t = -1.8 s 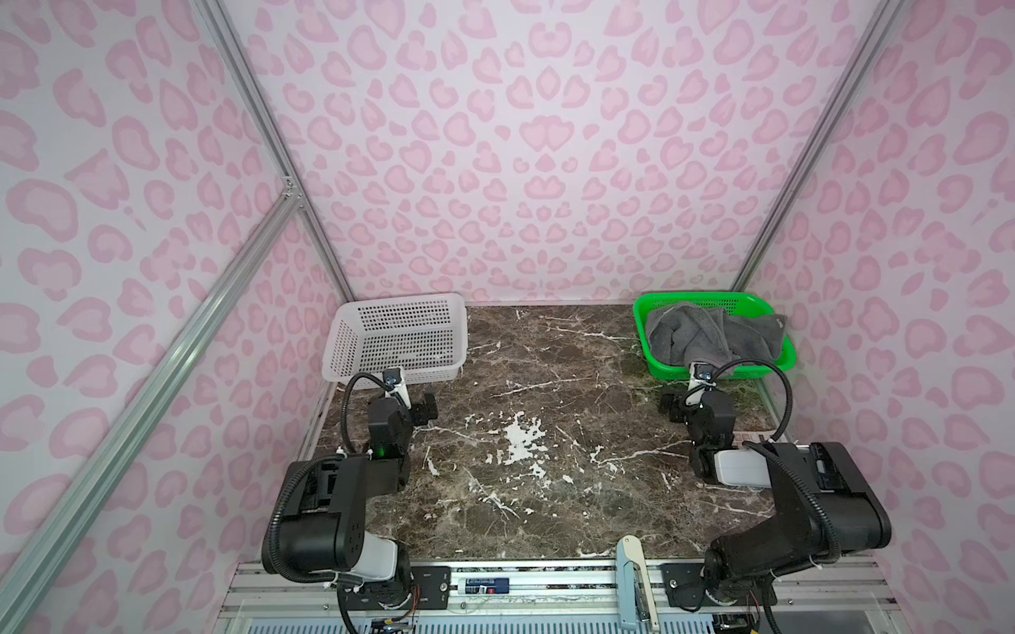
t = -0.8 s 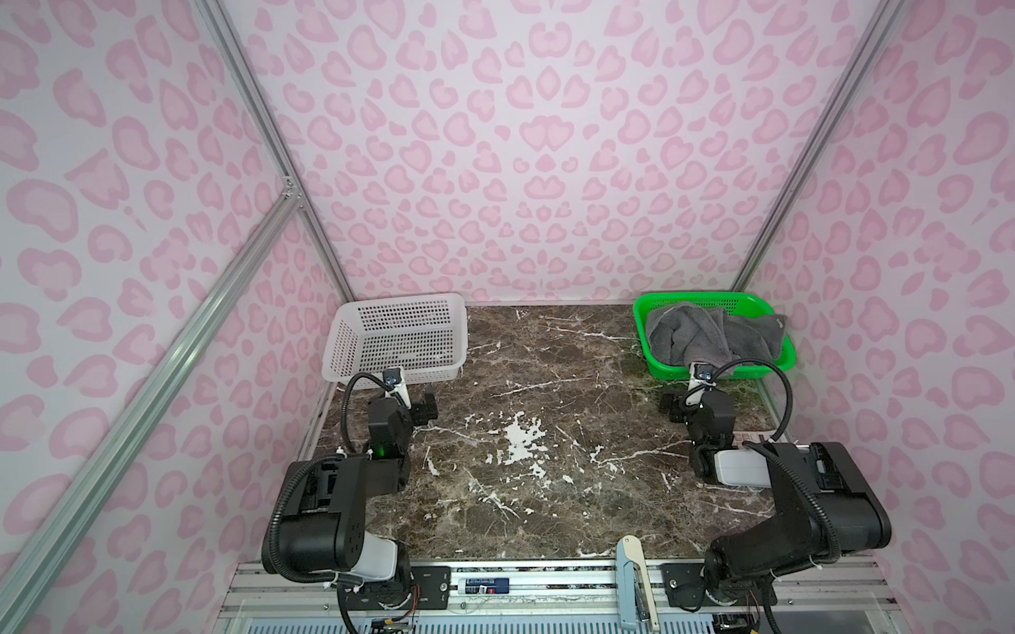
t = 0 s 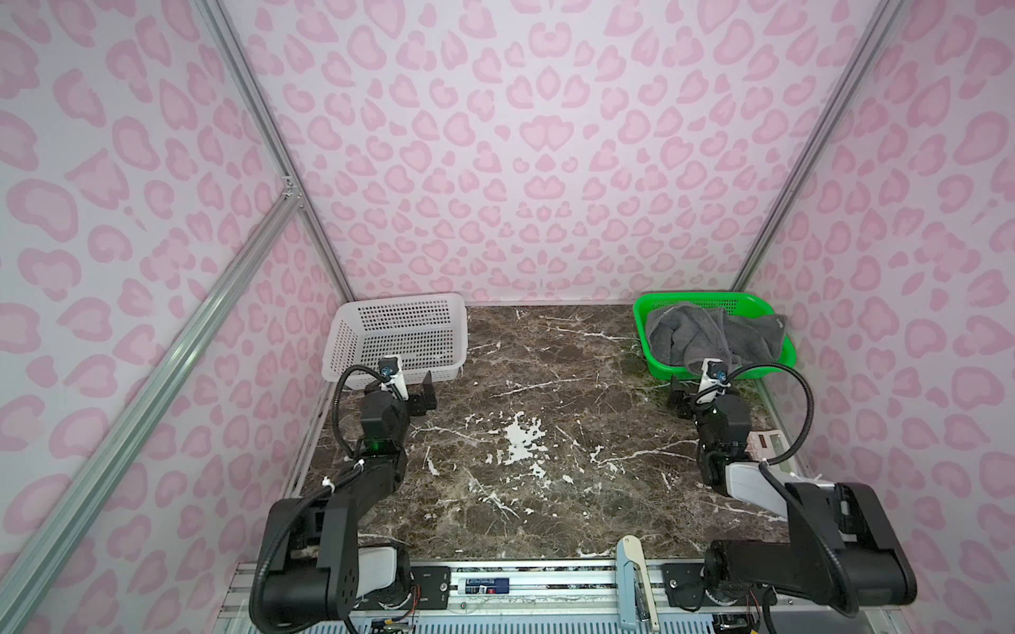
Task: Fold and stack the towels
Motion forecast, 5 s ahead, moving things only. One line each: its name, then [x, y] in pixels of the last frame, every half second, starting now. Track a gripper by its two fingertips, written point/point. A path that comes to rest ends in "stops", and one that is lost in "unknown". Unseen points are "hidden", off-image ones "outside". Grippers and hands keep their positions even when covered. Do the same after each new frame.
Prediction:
grey towel: [712, 336] [712, 336] [711, 337] [710, 338] [708, 334] [682, 321] [620, 314] [561, 365] [550, 387] [542, 390] [539, 390]
left gripper: [396, 372]/[428, 371] [407, 358]/[437, 356] [436, 361]/[462, 363] [467, 367]/[487, 371] [476, 358]/[495, 359] [479, 347]/[498, 346] [480, 342]/[500, 339] [483, 357]/[503, 357] [482, 363]/[501, 361] [499, 375]/[511, 380] [505, 400]/[509, 412]
right gripper: [672, 377]/[704, 376] [688, 336]/[712, 334] [699, 326]/[716, 323] [704, 331]/[714, 328] [702, 318]/[706, 316] [668, 278]/[671, 275] [601, 241]/[604, 238] [571, 300]/[574, 296] [528, 347]/[539, 336] [553, 378]/[562, 368] [567, 393]/[572, 387]

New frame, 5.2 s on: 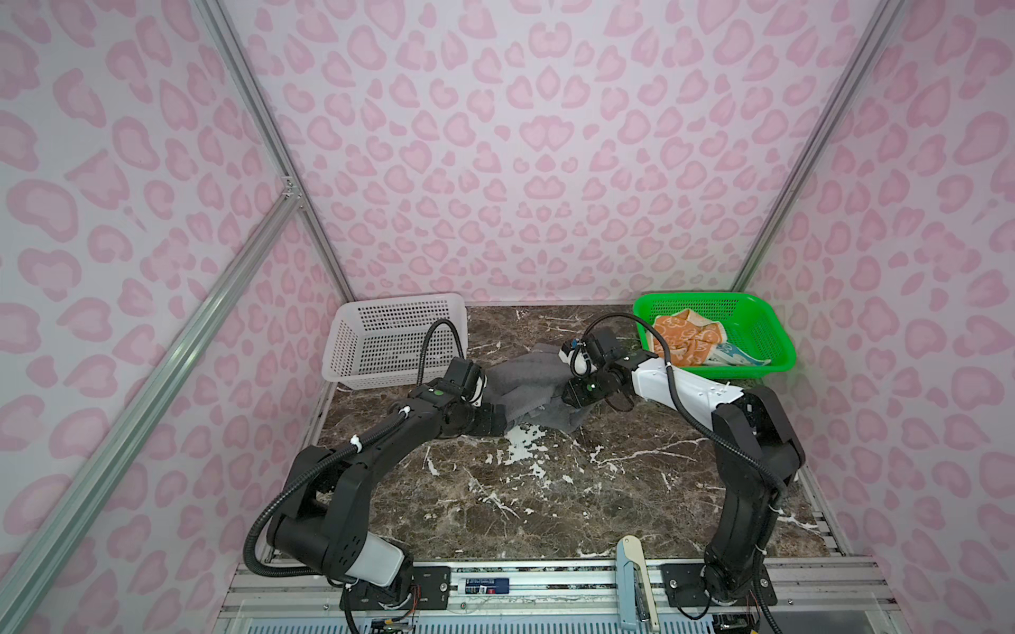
grey towel: [539, 390] [553, 385] [557, 384] [558, 384] [559, 383] stops
left gripper: [503, 414]/[504, 426] [506, 412]/[506, 425] [520, 429]/[515, 443] [529, 445]/[522, 456] [533, 439]/[527, 446] [536, 413]/[532, 418] [539, 386]/[537, 391] [528, 374]/[527, 379] [508, 371]/[506, 376] stops
right gripper: [565, 395]/[568, 390] [584, 366]/[587, 363] [587, 364]/[592, 358] [596, 372]/[602, 364] [598, 375]/[604, 367] [597, 376]/[604, 369] [597, 377]/[604, 370] [581, 391]/[589, 385] [557, 415]/[563, 409] [553, 404]/[558, 399] [557, 404]/[560, 401]

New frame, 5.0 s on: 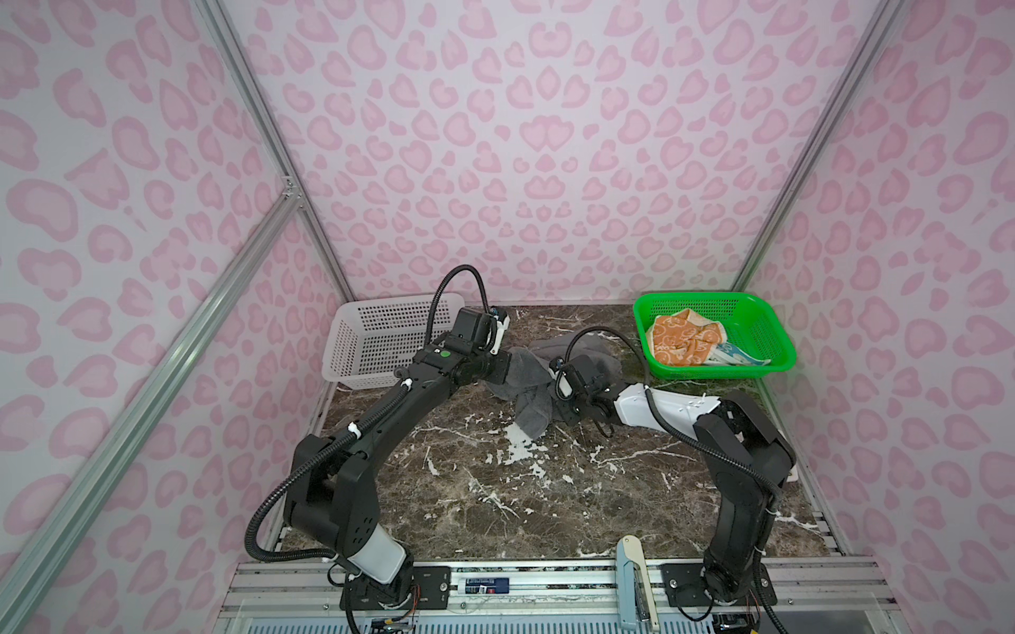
grey towel: [555, 376] [553, 365] [552, 355] [563, 352] [553, 372] [558, 370] [563, 367] [566, 355] [566, 307] [580, 300] [575, 313]
left gripper: [509, 368]/[508, 372] [503, 338]/[502, 343] [496, 309]/[496, 314] [474, 309]/[476, 314] [500, 274]/[501, 277] [496, 256]/[498, 260] [493, 238]/[494, 242] [488, 220]/[490, 224] [481, 201]/[482, 206] [450, 203]/[453, 209] [451, 177]/[454, 183]
right gripper: [557, 404]/[560, 401] [587, 362]/[589, 358] [617, 320]/[619, 315] [680, 317]/[684, 314] [641, 288]/[642, 285] [659, 273]/[661, 269] [677, 258]/[680, 254] [689, 241]/[692, 236] [678, 215]/[682, 210] [737, 223]/[744, 217] [737, 207]/[744, 201]

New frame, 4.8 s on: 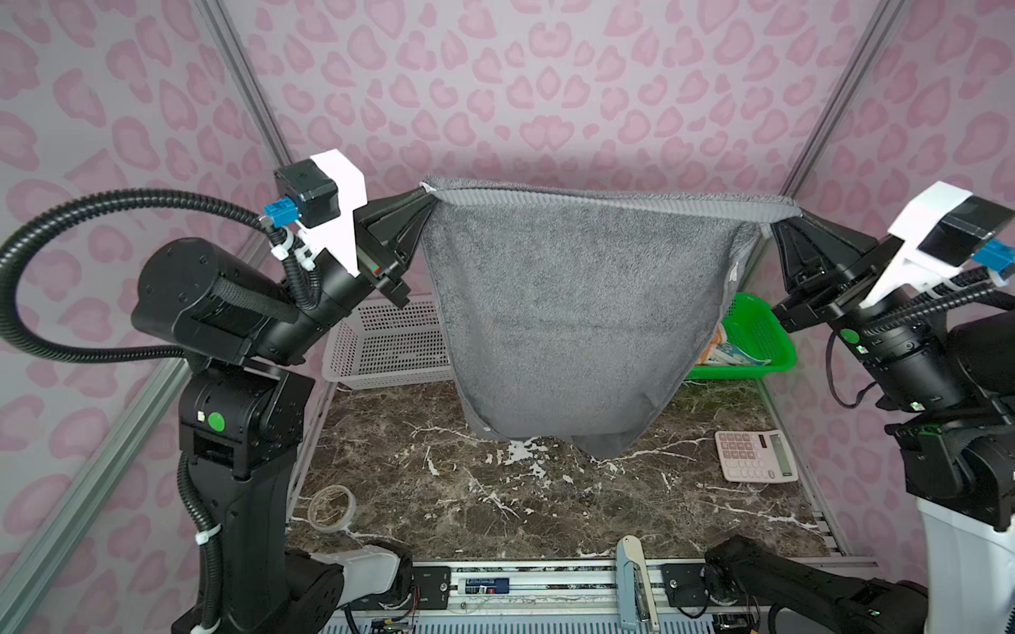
grey towel: [585, 307] [567, 320] [581, 322] [595, 323] [579, 332] [549, 346] [550, 377] [549, 387] [549, 391] [550, 396] [552, 400]
left gripper: [433, 190]/[438, 197] [468, 161]/[470, 166] [453, 159]/[456, 165] [437, 158]/[441, 164] [450, 187]/[453, 193] [479, 233]/[479, 238] [484, 314]/[484, 319] [490, 364]/[488, 369] [491, 392]/[489, 397] [488, 411]/[486, 419] [486, 429]/[481, 441]
right gripper: [774, 222]/[783, 216] [703, 188]/[708, 183] [740, 186]/[748, 180] [777, 183]/[788, 177] [727, 206]/[734, 201] [633, 243]/[634, 239] [626, 332]/[628, 329] [618, 388]/[620, 385] [617, 420]/[619, 416] [620, 432]/[623, 426] [621, 435]/[629, 428]

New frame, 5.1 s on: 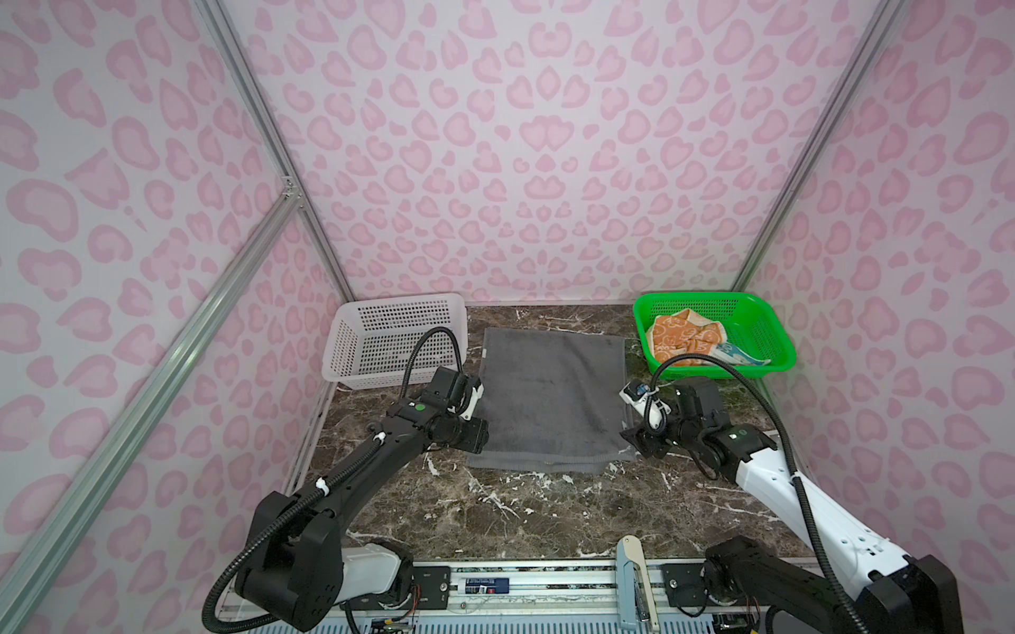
left gripper: [485, 433]/[481, 445] [515, 417]/[510, 431] [519, 418]/[515, 433] [519, 417]/[515, 431] [519, 417]/[515, 431] [519, 418]/[515, 432] [511, 428]/[508, 443] [503, 439]/[500, 454] [497, 446]/[493, 460] [490, 448]/[487, 462] [485, 450]/[482, 463]
right gripper: [622, 436]/[630, 428] [627, 430]/[638, 418] [619, 422]/[631, 411] [610, 409]/[624, 398] [604, 403]/[619, 392] [623, 425]/[634, 412] [624, 448]/[626, 434] [622, 454]/[620, 440] [621, 452]/[620, 438] [619, 458]/[619, 445] [620, 460]/[619, 447]

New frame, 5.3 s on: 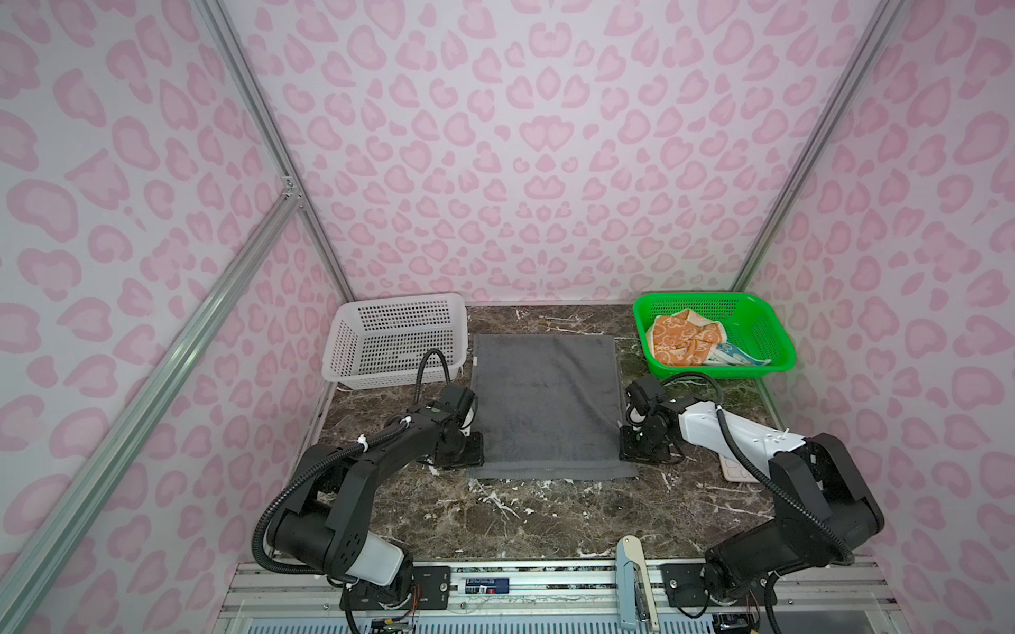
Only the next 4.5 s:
left gripper: [482, 452]/[481, 463] [482, 449]/[481, 460] [482, 445]/[481, 456] [482, 448]/[481, 458] [482, 451]/[481, 461] [482, 453]/[481, 461] [481, 454]/[480, 460] [481, 454]/[479, 459] [482, 449]/[480, 453] [482, 431]/[481, 435]
right gripper: [622, 458]/[620, 445] [622, 456]/[620, 444] [622, 454]/[619, 441] [620, 451]/[617, 440] [618, 449]/[614, 439] [616, 450]/[613, 441] [615, 451]/[613, 445] [616, 452]/[615, 447] [616, 453]/[614, 448] [622, 434]/[621, 429]

